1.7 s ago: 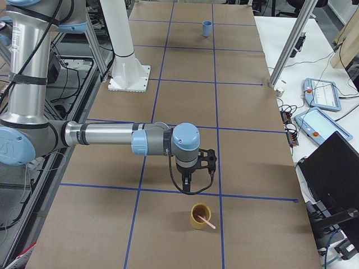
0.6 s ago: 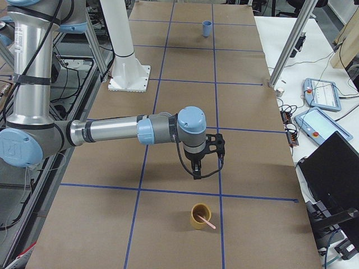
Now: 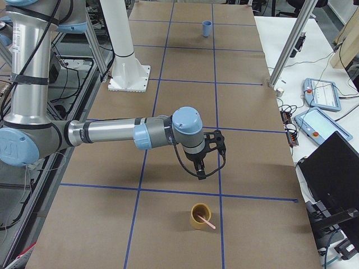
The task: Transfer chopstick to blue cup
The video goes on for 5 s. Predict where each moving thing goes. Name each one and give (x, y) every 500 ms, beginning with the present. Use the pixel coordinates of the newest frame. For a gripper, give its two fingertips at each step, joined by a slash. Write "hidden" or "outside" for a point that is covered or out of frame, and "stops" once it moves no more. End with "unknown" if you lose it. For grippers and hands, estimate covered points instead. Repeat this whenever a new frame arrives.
blue cup: (207, 29) (207, 29) (207, 29) (207, 29) (207, 30) (206, 34) (204, 46) (198, 58) (189, 70) (185, 75) (185, 75)
left gripper: (202, 179)/(201, 174) (203, 169)/(203, 164) (204, 159)/(204, 154) (204, 159)/(204, 154) (205, 159)/(204, 154) (205, 159)/(204, 154) (205, 160)/(204, 155) (205, 161)/(204, 156) (205, 161)/(204, 156) (205, 161)/(204, 156) (203, 165)/(203, 160)
right gripper: outside outside (208, 19)/(208, 16) (208, 21)/(208, 19) (208, 24)/(208, 22) (207, 29)/(207, 27) (204, 41)/(204, 39) (197, 53)/(197, 51) (188, 66)/(188, 63) (186, 69)/(186, 66) (195, 53)/(195, 50)

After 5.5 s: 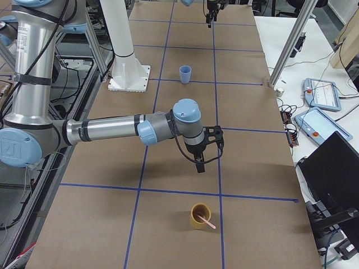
pink chopstick: (205, 221) (205, 221) (205, 221) (205, 221) (205, 221) (205, 221) (205, 221) (207, 219) (207, 220) (210, 204) (213, 176)
left gripper: (201, 173)/(200, 168) (193, 196)/(194, 190) (185, 219)/(188, 213) (190, 224)/(193, 218) (195, 230)/(198, 223) (202, 232)/(205, 225) (210, 230)/(212, 225) (214, 222)/(215, 218) (215, 224)/(216, 219) (219, 206)/(219, 201) (223, 175)/(223, 171)

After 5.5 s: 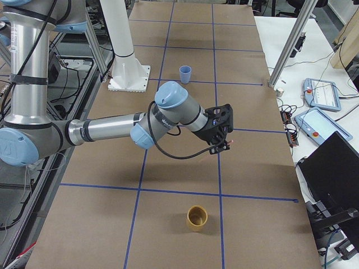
pink chopstick: (217, 151) (213, 114) (209, 77) (201, 66) (193, 55) (191, 55) (190, 60) (190, 65) stops
left gripper: (227, 147)/(227, 143) (222, 108)/(220, 105) (217, 71)/(214, 68) (209, 56)/(206, 54) (201, 42)/(198, 40) (199, 40)/(196, 39) (199, 44)/(196, 43) (198, 49)/(195, 47) (210, 61)/(209, 58) (222, 73)/(222, 70) (215, 111)/(215, 107)

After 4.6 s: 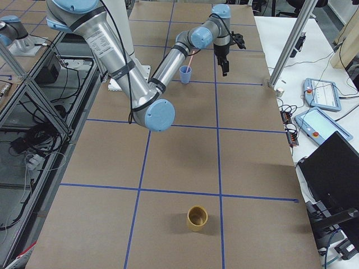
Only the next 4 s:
left gripper: (225, 76)/(225, 72) (211, 123)/(212, 118) (198, 169)/(198, 164) (184, 200)/(185, 194) (174, 209)/(175, 203) (172, 213)/(173, 207) (169, 218)/(170, 211) (166, 218)/(167, 212) (162, 219)/(163, 213)

